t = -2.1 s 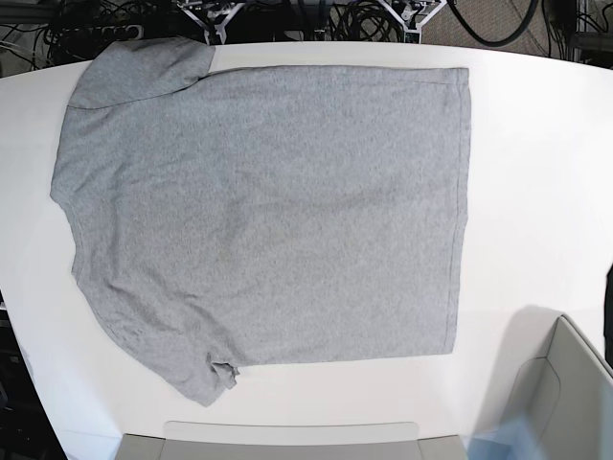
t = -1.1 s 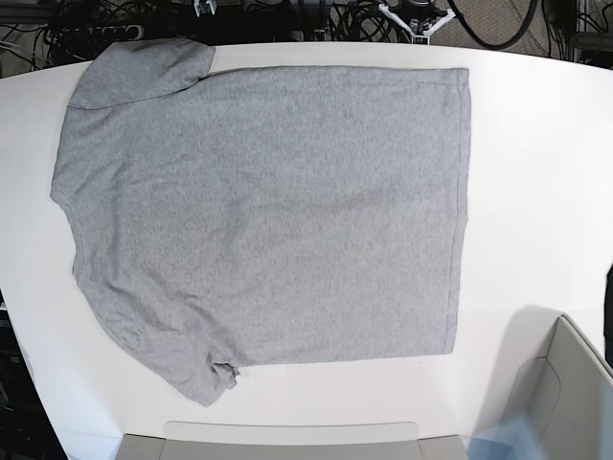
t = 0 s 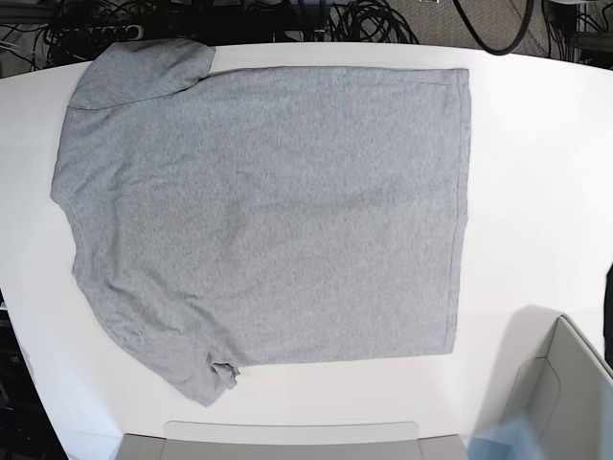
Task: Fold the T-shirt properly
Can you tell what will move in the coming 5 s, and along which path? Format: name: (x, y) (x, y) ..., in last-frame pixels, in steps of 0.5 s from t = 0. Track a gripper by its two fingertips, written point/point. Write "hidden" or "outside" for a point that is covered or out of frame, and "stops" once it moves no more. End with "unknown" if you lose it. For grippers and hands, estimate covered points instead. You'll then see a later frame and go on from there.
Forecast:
robot's left gripper: outside (437, 5)/(436, 5) (491, 73)/(491, 73) (475, 138)/(472, 137) (451, 137)/(437, 135) (450, 137)/(437, 135) (450, 137)/(437, 135) (432, 127)/(418, 124) (461, 103)/(446, 106) (452, 91)/(439, 92) (416, 83)/(406, 83)
robot's right gripper: outside outside (114, 75)/(113, 75) (106, 101)/(105, 101) (58, 85)/(43, 85) (70, 74)/(58, 71) (95, 90)/(85, 87) (100, 94)/(91, 90) (92, 93)/(83, 89) (90, 93)/(81, 89) (87, 93)/(82, 91)

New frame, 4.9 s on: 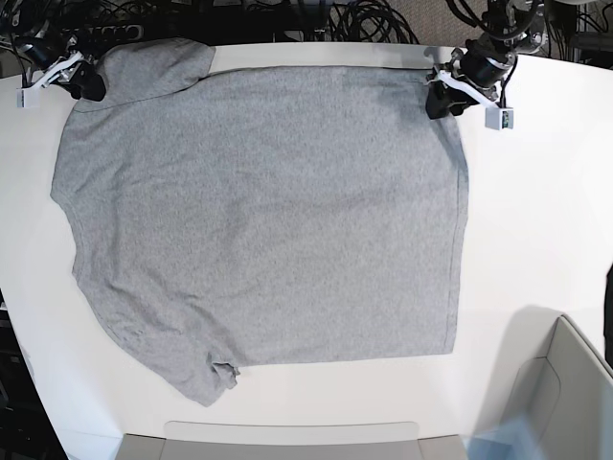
grey T-shirt: (261, 211) (261, 209) (263, 203) (261, 213) (266, 246) (263, 249) (264, 256) (265, 266) (265, 266) (265, 266) (263, 261)
robot's left gripper: (419, 85)/(406, 84) (432, 82)/(430, 82) (454, 104)/(452, 104) (453, 146)/(450, 146) (467, 187)/(465, 187) (464, 216)/(462, 216) (469, 235)/(467, 236) (468, 238)/(466, 239) (466, 245)/(460, 248) (472, 246)/(469, 246) (422, 221)/(422, 221)
robot's right gripper: (90, 94)/(81, 90) (85, 89)/(84, 89) (58, 105)/(57, 105) (53, 131)/(52, 131) (55, 187)/(54, 187) (78, 214)/(77, 214) (95, 240)/(94, 240) (88, 263)/(87, 263) (90, 275)/(77, 275) (70, 274)/(61, 275) (120, 228)/(120, 229)

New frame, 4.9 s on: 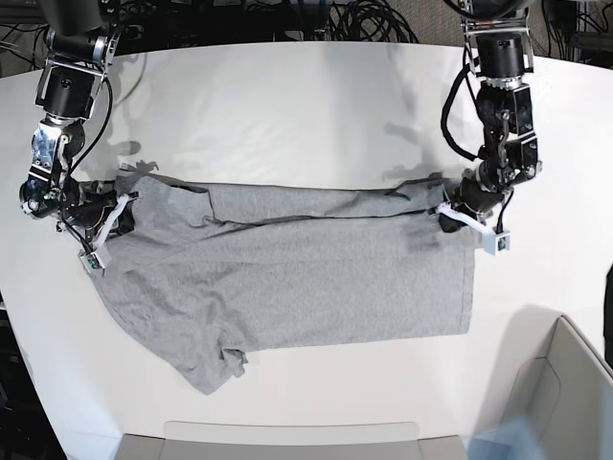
grey T-shirt: (265, 266) (256, 241) (267, 200) (278, 184) (288, 167) (298, 160) (290, 162) (280, 164) stops
robot's left gripper: (426, 224)/(425, 224) (433, 169)/(432, 169) (441, 104)/(441, 104) (472, 51)/(472, 51) (520, 91)/(520, 91) (502, 136)/(501, 136) (496, 134)/(495, 134) (496, 139)/(495, 139) (490, 146)/(489, 146) (491, 158)/(491, 158) (478, 234)/(464, 232)
robot's right gripper: (116, 234)/(116, 234) (94, 189)/(94, 189) (103, 147)/(103, 147) (130, 118)/(130, 118) (77, 160)/(77, 160) (151, 255)/(151, 255) (119, 222)/(118, 222) (136, 280)/(122, 287) (157, 282)/(144, 284) (180, 275)/(167, 279) (192, 263)/(180, 269)

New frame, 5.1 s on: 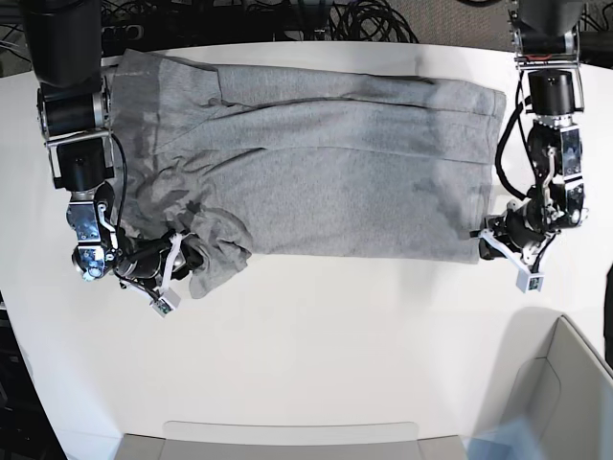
grey T-shirt: (284, 162) (283, 162) (283, 162) (286, 163) (292, 169) (289, 169) (287, 161) (282, 150) (274, 138) (272, 129) (271, 127)
robot's left gripper: (480, 237)/(467, 234) (476, 240)/(463, 238) (467, 223)/(454, 219) (467, 231)/(466, 231) (480, 244)/(479, 244) (483, 234)/(482, 234) (492, 226)/(492, 226) (495, 203)/(495, 203) (490, 167)/(489, 167) (491, 154)/(491, 154) (489, 137)/(488, 136)
robot's right gripper: (191, 262)/(179, 269) (185, 261)/(173, 268) (188, 261)/(176, 268) (193, 269)/(192, 270) (194, 296)/(193, 297) (169, 292)/(167, 292) (138, 276)/(137, 277) (97, 243)/(95, 244) (76, 201)/(75, 202) (85, 154)/(84, 155) (90, 133)/(89, 134)

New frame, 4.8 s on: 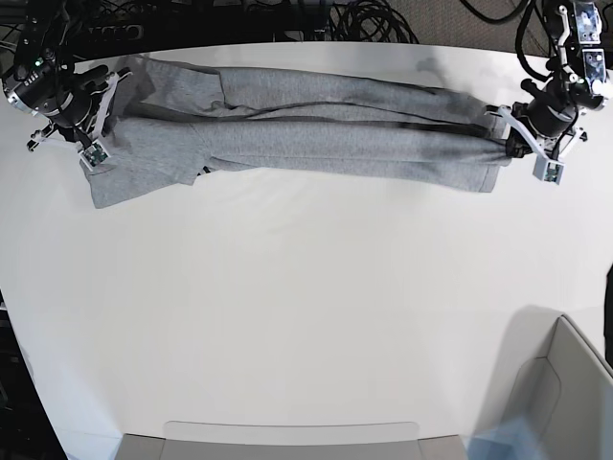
grey T-shirt: (271, 127) (271, 127) (271, 127) (269, 129) (290, 143) (306, 151) (307, 151) (307, 151) (306, 151) (331, 152) (343, 153)
robot's left gripper: (489, 136)/(488, 135) (496, 130)/(483, 123) (461, 161)/(460, 161) (451, 142)/(451, 142) (497, 141)/(496, 141) (511, 174)/(510, 174) (550, 161)/(534, 162) (531, 135)/(516, 136) (509, 136)/(493, 136) (514, 136)/(511, 136) (546, 171)/(543, 171)
robot's right gripper: (90, 133)/(89, 134) (102, 130)/(82, 141) (96, 151)/(96, 151) (119, 129)/(119, 129) (129, 160)/(129, 160) (138, 182)/(137, 182) (127, 179)/(127, 179) (123, 171)/(123, 172) (123, 171)/(123, 171) (122, 171)/(121, 172) (145, 190)/(145, 190)

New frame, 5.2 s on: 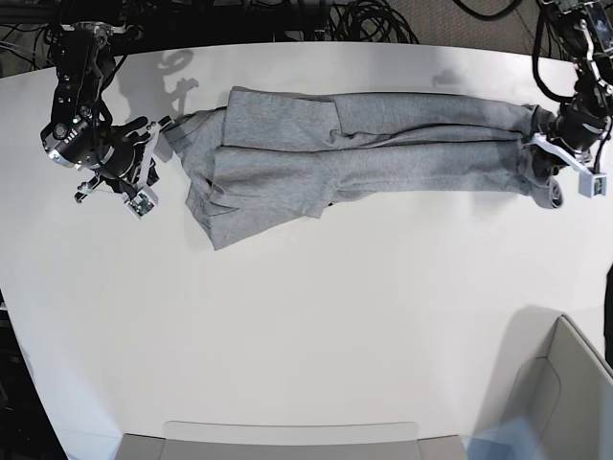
grey T-shirt: (340, 153) (321, 155) (315, 155) (314, 155) (314, 154) (314, 154) (318, 154) (309, 160) (274, 180) (238, 192) (295, 195)
robot's left gripper: (524, 165)/(520, 164) (429, 162)/(425, 162) (362, 155)/(357, 154) (349, 162)/(336, 159) (327, 184)/(325, 183) (360, 179)/(359, 179) (359, 169)/(358, 169) (359, 156)/(358, 156) (360, 153)/(359, 153) (361, 153)/(360, 153) (385, 146)/(384, 146)
robot's right gripper: (141, 184)/(140, 184) (133, 177)/(132, 177) (127, 175)/(127, 175) (127, 173)/(127, 173) (128, 173)/(127, 173) (170, 186)/(153, 194) (192, 174)/(179, 176) (247, 173)/(236, 177) (185, 210)/(181, 212) (128, 213)/(124, 215) (229, 230)/(225, 234)

